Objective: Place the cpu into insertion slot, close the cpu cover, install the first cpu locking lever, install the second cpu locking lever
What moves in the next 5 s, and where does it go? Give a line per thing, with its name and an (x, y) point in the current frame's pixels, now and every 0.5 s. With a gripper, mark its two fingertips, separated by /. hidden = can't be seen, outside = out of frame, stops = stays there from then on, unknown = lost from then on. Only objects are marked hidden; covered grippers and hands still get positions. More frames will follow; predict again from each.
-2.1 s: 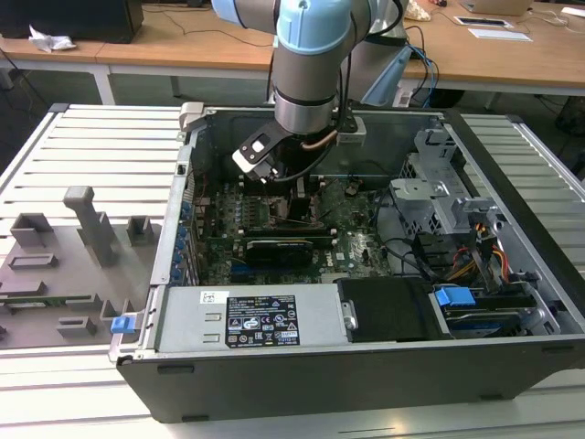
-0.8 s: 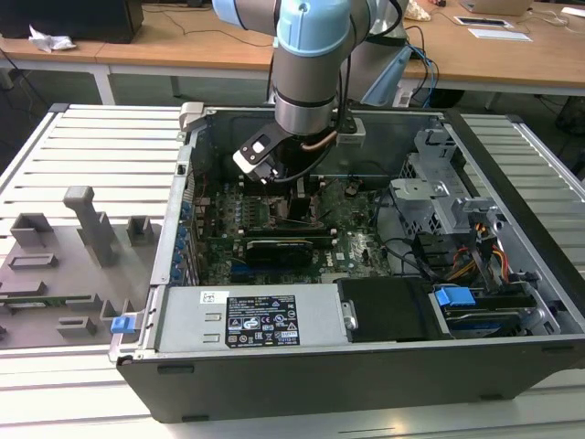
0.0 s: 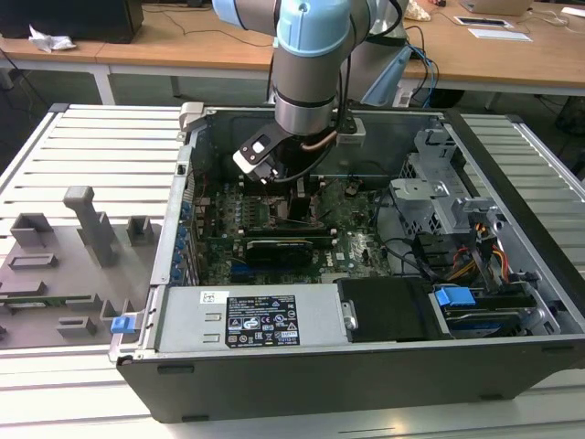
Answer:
gripper: (294, 224)/(292, 202) (294, 221)/(292, 199) (294, 216)/(292, 200) (293, 210)/(293, 205) (293, 206)/(293, 206) (294, 204)/(293, 204) (294, 201)/(294, 201) (295, 192)/(295, 192) stops

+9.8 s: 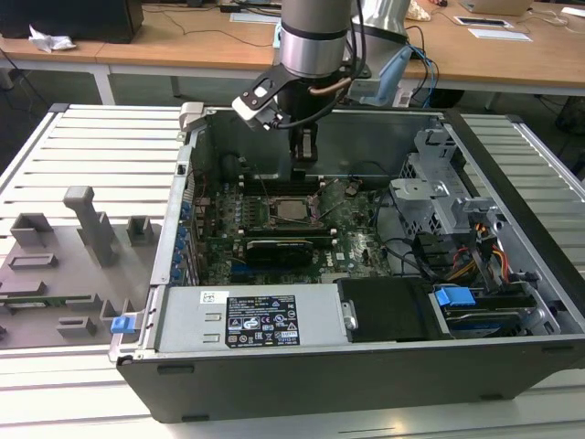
gripper: (298, 181)/(298, 180) (303, 181)/(303, 180) (307, 180)/(307, 180) (311, 180)/(311, 180) (316, 179)/(316, 179) (321, 179)/(321, 179) (325, 178)/(325, 178) (330, 178)/(330, 178) (333, 178)/(332, 178) (337, 179)/(337, 179) (343, 180)/(343, 179)

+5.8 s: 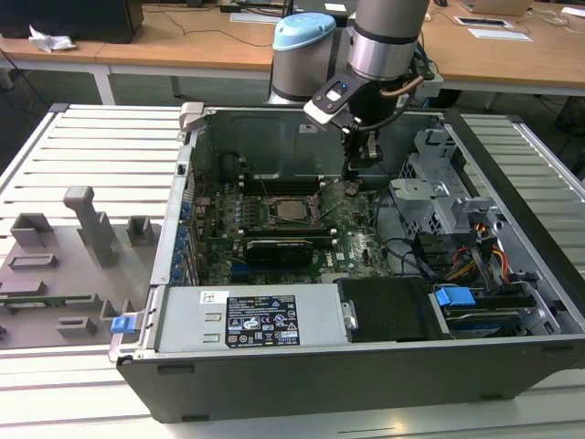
metal CPU cover: (330, 197) (330, 197) (330, 197) (330, 197) (330, 197) (330, 197) (326, 196) (322, 195) (318, 195) stops
gripper: (349, 180)/(349, 180) (353, 180)/(353, 180) (359, 180)/(359, 180) (358, 183)/(358, 182) (357, 185)/(357, 185) (353, 189)/(353, 188) (347, 189)/(347, 189) (342, 189)/(341, 189) (335, 189)/(335, 189) (332, 190)/(332, 190) (329, 190)/(329, 190)

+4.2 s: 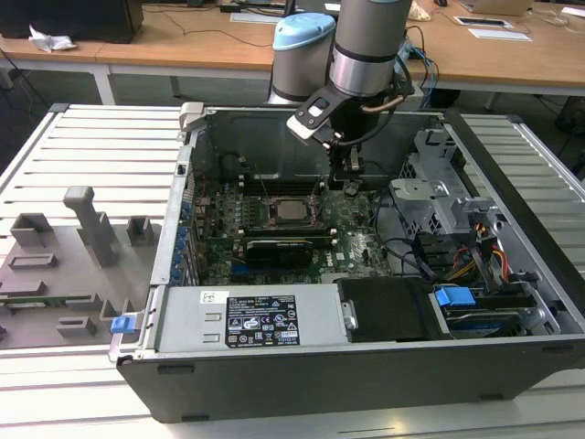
metal CPU cover: (317, 195) (316, 195) (315, 195) (308, 199) (293, 209) stops
gripper: (334, 190)/(334, 189) (331, 190)/(331, 190) (328, 190)/(328, 190) (323, 191)/(323, 191) (319, 192)/(319, 192) (316, 193)/(316, 193) (313, 194)/(313, 194) (310, 197)/(310, 197) (303, 199)/(303, 199) (299, 202)/(299, 202) (291, 205)/(291, 204)

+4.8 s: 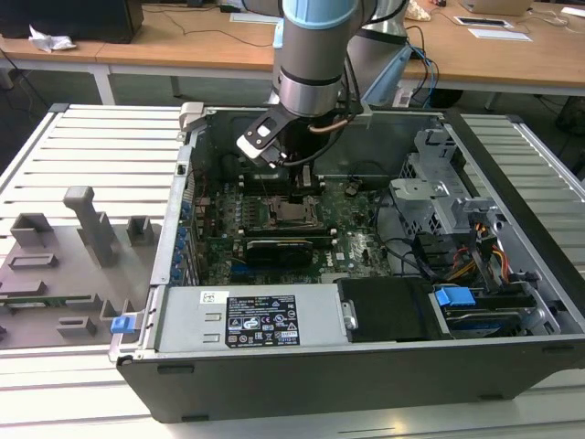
gripper: (294, 204)/(294, 203) (286, 206)/(286, 206) (283, 210)/(283, 210) (283, 212)/(283, 212) (283, 213)/(283, 213) (284, 213)/(284, 212) (285, 210)/(285, 210) (286, 205)/(286, 205) (288, 205)/(288, 204) stops

